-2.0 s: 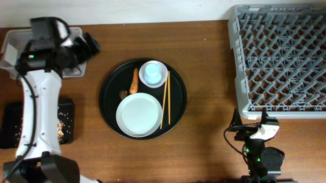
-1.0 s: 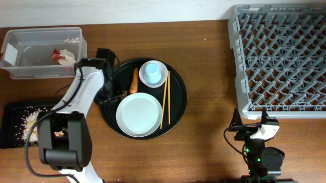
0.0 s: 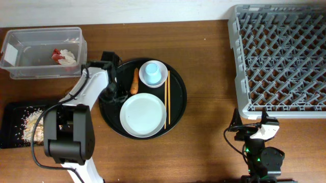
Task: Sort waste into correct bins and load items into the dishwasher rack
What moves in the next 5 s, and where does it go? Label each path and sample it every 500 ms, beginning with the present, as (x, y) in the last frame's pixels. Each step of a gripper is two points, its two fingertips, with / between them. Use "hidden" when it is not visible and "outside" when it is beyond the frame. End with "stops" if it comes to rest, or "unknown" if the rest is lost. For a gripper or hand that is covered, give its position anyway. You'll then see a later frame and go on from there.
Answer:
brown food scrap: (124, 94) (123, 95) (122, 96) (120, 94) hidden hidden hidden hidden (37, 109) stops
robot's left gripper: (114, 104)/(121, 102) (111, 91)/(125, 87) (116, 97)/(125, 94) (118, 95)/(122, 94) (66, 85)/(69, 82) (21, 113)/(25, 108) (35, 111)/(39, 106) (87, 85)/(97, 75) (122, 80)/(134, 77) (127, 85)/(139, 84) (129, 86)/(138, 85)

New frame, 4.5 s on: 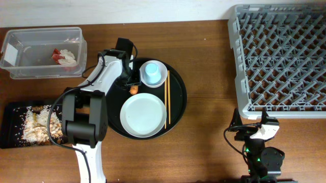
orange carrot: (135, 82) (132, 80) (130, 78) (55, 81) (24, 117) (32, 128) (31, 131) hidden (31, 132) stops
robot's left gripper: (127, 85)/(139, 84) (129, 86)/(138, 85) (128, 80)/(133, 79) (57, 85)/(61, 82) (28, 126)/(31, 122) (33, 134)/(39, 123) (32, 119)/(38, 98) (63, 83)/(73, 65) (69, 84)/(93, 70) stops
robot's right gripper: (237, 109)/(262, 111) (237, 109)/(262, 111) (237, 109)/(262, 111) (237, 109)/(262, 111) (237, 109)/(262, 111) (237, 109)/(262, 111) (237, 109)/(262, 111) (237, 109)/(262, 111) (237, 109)/(262, 111) (236, 109)/(262, 111) (203, 141)/(207, 127)

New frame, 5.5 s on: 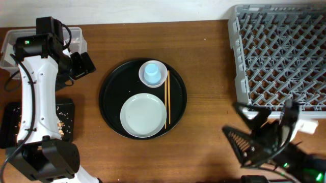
light blue cup: (152, 73) (152, 73) (152, 73) (152, 73) (152, 73) (152, 73) (152, 73) (158, 69) (282, 45) (316, 69) (310, 72)
robot's right gripper: (223, 126)/(232, 105) (191, 73)/(215, 68) (150, 78)/(172, 69) (141, 69)/(162, 62) (139, 74)/(159, 65) (144, 74)/(164, 67) (146, 73)/(160, 68) (152, 62)/(165, 59) (292, 22)/(308, 30) outside (298, 32)/(323, 46)

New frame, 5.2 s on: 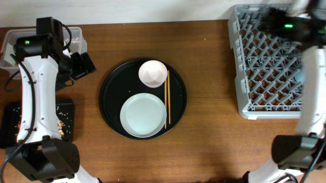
pale pink bowl: (153, 74) (153, 74) (153, 74) (153, 74) (164, 71) (217, 54) (271, 38) (257, 41) (264, 45) (271, 57) (274, 67)
robot's right gripper: (250, 22)/(276, 29) (145, 76)/(162, 68) (134, 83)/(148, 76) (138, 84)/(146, 80) (139, 74)/(139, 74) (196, 35)/(196, 35) (268, 29)/(268, 29) (253, 37)/(253, 37) (268, 37)/(268, 37) (282, 42)/(285, 51) (303, 17)/(315, 35)

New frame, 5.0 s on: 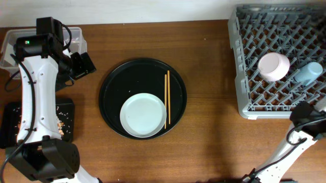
pale round plate: (143, 115) (143, 115) (143, 115) (143, 115) (152, 108) (196, 71) (240, 33) (301, 14) (288, 24) (276, 33) (290, 35)
robot's right gripper: (303, 17)/(315, 35) (160, 51)/(185, 49) (153, 100)/(175, 93) (149, 102)/(160, 96) (153, 99)/(155, 98) (157, 98)/(157, 98) (247, 27)/(247, 27) outside (312, 15)/(312, 15) (295, 17)/(296, 17) (285, 16)/(305, 15)

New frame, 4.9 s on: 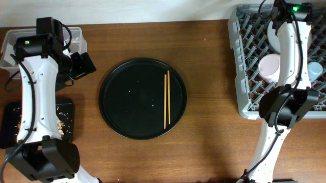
wooden chopstick: (165, 102) (165, 102) (165, 102) (165, 102) (165, 102) (165, 102) (165, 102) (182, 83) (200, 69) (224, 73) (249, 78)
robot's right gripper: (289, 17)/(306, 15) (267, 23)/(289, 21) (202, 43)/(215, 45) (163, 80)/(185, 75) (145, 83)/(164, 80) (151, 95)/(162, 93) (156, 97)/(166, 96) (162, 96)/(163, 96) (210, 46)/(210, 46) (270, 32)/(271, 32) (251, 35)/(262, 36)

